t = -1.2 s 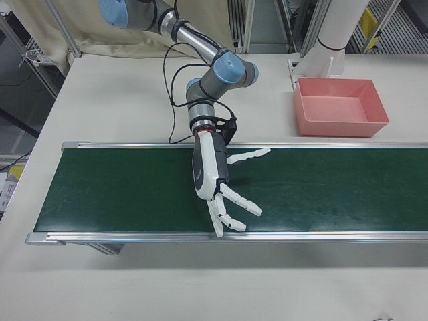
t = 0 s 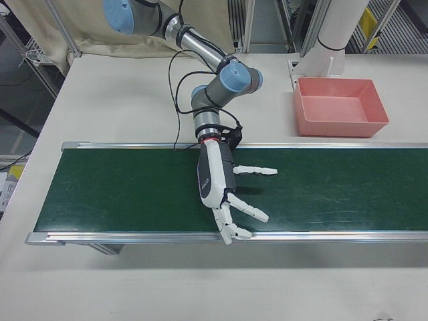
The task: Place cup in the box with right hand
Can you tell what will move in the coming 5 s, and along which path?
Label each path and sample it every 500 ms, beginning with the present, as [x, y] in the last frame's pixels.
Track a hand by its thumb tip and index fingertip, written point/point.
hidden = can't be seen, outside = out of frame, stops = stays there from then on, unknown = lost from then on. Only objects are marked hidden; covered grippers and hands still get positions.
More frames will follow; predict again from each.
blue plastic cup: hidden hidden hidden [408, 192] [361, 191] [312, 191] [277, 186] [297, 161] [317, 135] [336, 111] [345, 91]
white robot hand: [276, 172]/[267, 219] [276, 169]/[267, 220] [276, 169]/[267, 220] [277, 171]/[269, 220] [281, 172]/[273, 219] [284, 174]/[277, 219] [290, 170]/[285, 212] [307, 143]/[309, 182] [323, 116]/[334, 152] [338, 90]/[355, 123] [346, 72]/[364, 100]

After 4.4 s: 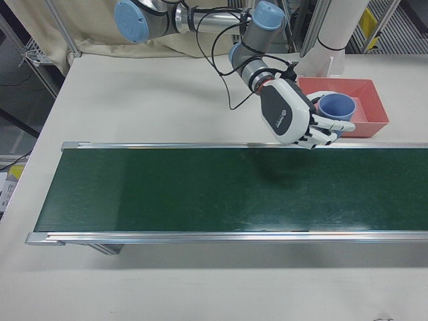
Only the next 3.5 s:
blue plastic cup: [334, 114] [344, 95] [353, 75] [342, 84] [322, 105] [319, 102] [317, 99] [316, 96]
white robot hand: [336, 94]/[354, 128] [345, 76]/[363, 105] [353, 58]/[372, 82] [357, 49]/[376, 77] [358, 46]/[375, 81] [322, 63]/[333, 99] [287, 79]/[291, 117] [261, 91]/[260, 130]

